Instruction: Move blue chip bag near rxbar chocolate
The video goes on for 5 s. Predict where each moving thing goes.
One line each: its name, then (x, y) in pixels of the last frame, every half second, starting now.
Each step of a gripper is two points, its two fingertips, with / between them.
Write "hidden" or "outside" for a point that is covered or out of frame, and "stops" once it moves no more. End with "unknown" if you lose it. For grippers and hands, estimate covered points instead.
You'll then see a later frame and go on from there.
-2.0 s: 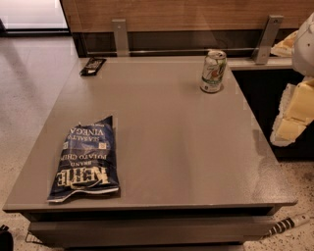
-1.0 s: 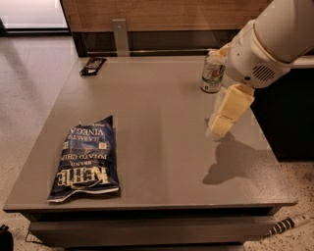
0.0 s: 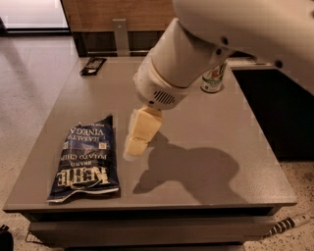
blue chip bag: (87, 159) (87, 159) (87, 159) (86, 161) (82, 167) (79, 170) (78, 170) (77, 170) (77, 171) (86, 153) (96, 135)
robot gripper with yellow fingers: (130, 157)/(135, 79) (117, 159)/(122, 82) (103, 161)/(109, 86) (91, 168)/(98, 97) (83, 185)/(92, 122) (78, 195)/(87, 144) (78, 192)/(83, 162) (78, 190)/(81, 172) (78, 191)/(81, 174) (88, 171)/(91, 156) (98, 151)/(100, 138)

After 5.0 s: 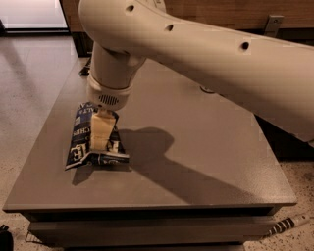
blue chip bag: (96, 135) (102, 113) (106, 96) (110, 84) (114, 79) (120, 76) (126, 72) (135, 62) (131, 53) (124, 48) (123, 48)
robot gripper with yellow fingers: (98, 151)/(100, 138) (105, 130)/(107, 118) (109, 113)/(111, 101) (112, 101)/(114, 90) (115, 96)/(117, 85) (121, 91)/(123, 81) (127, 86)/(129, 76) (135, 76)/(137, 67) (131, 68)/(133, 59) (125, 63)/(127, 55) (124, 62)/(126, 54)

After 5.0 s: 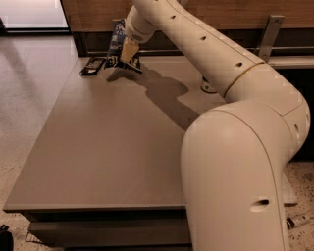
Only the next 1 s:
blue chip bag: (123, 48) (125, 54) (127, 61)
robot gripper with yellow fingers: (124, 62)/(126, 54) (123, 67)/(126, 52) (122, 72)/(127, 51)

